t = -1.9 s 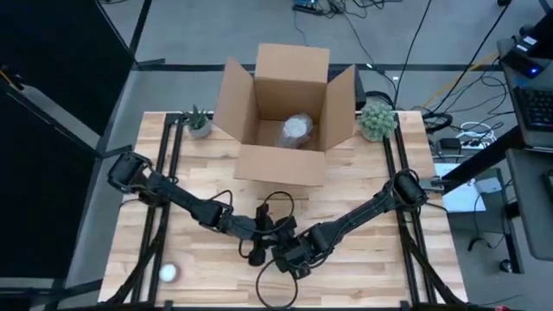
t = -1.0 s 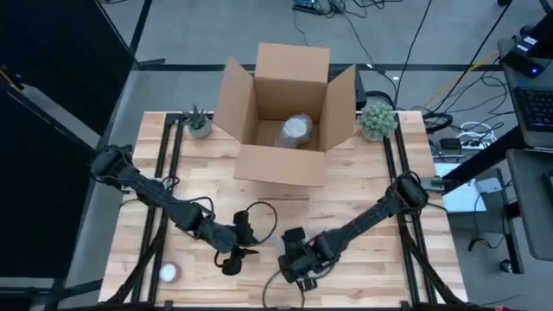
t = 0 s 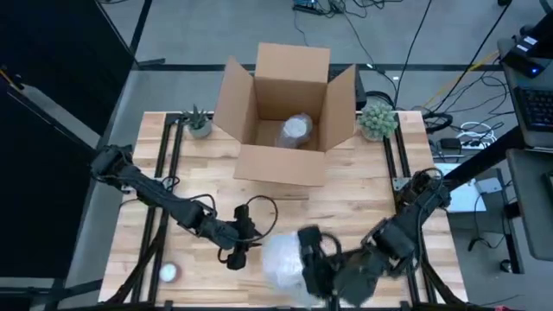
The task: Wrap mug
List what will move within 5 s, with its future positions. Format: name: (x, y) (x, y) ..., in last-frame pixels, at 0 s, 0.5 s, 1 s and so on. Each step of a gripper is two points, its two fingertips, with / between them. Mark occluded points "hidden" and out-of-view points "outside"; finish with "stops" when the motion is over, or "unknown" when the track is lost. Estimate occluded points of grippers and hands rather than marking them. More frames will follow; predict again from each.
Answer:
pink mug: (292, 262) (284, 159) (288, 125) (292, 131) stops
bubble wrap sheet: (289, 265) (281, 155) (284, 121) (288, 128) (287, 128) (286, 125) (285, 121) (282, 119) stops
left gripper: (262, 245)/(263, 243) (262, 244)/(263, 242) (263, 243)/(263, 241) (264, 242)/(264, 240) (264, 242)/(264, 240) (264, 241)/(264, 236) (264, 239)/(264, 231) (264, 238)/(264, 228) (262, 237)/(263, 228) (255, 227)/(256, 220) (244, 208)/(244, 204)
right gripper: (296, 263)/(294, 256) (284, 163)/(286, 155) (284, 127)/(286, 120) (286, 131)/(289, 124) (283, 135)/(292, 122) (285, 136)/(296, 120) (289, 136)/(300, 118) (305, 169)/(311, 153) (313, 198)/(315, 190) (304, 174)/(304, 170) (285, 118)/(285, 114)

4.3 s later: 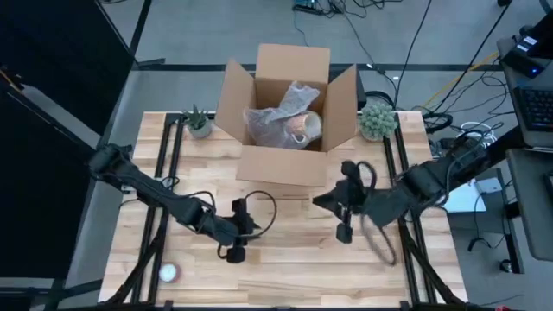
pink mug: (296, 130) (296, 130) (296, 132) (296, 134) (296, 137) (297, 138) (299, 139) (302, 139) stops
bubble wrap sheet: (280, 120) (279, 121) (281, 124) (284, 128) (288, 131) (292, 134) (291, 134) (296, 134) stops
left gripper: (261, 237)/(262, 228) (247, 213)/(247, 208) (244, 206)/(244, 203) stops
right gripper: (313, 202)/(313, 199) (290, 131)/(290, 127) (283, 121)/(283, 117) (279, 126)/(279, 122) (276, 130)/(276, 127) (279, 130)/(280, 126) (293, 121)/(294, 118) (290, 130)/(291, 127) (292, 126)/(292, 123) (291, 122)/(292, 119) (296, 116)/(297, 113)

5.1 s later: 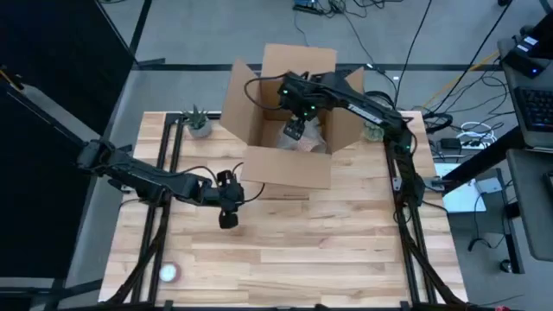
left gripper: (242, 204)/(242, 200) (238, 197)/(238, 194) (234, 190)/(234, 187) (229, 188)/(229, 186) (228, 186)/(228, 183) (230, 186)/(230, 184) (230, 188)/(230, 186) (229, 187)/(229, 186) (228, 187)/(228, 184) (222, 182)/(222, 179) (219, 176)/(219, 174)
right gripper: (297, 115)/(298, 111) (315, 119)/(315, 116) (333, 123)/(333, 120) (341, 144)/(341, 141) (336, 168)/(336, 166) (334, 176)/(334, 174) (340, 178)/(340, 175) (346, 181)/(346, 178) stops

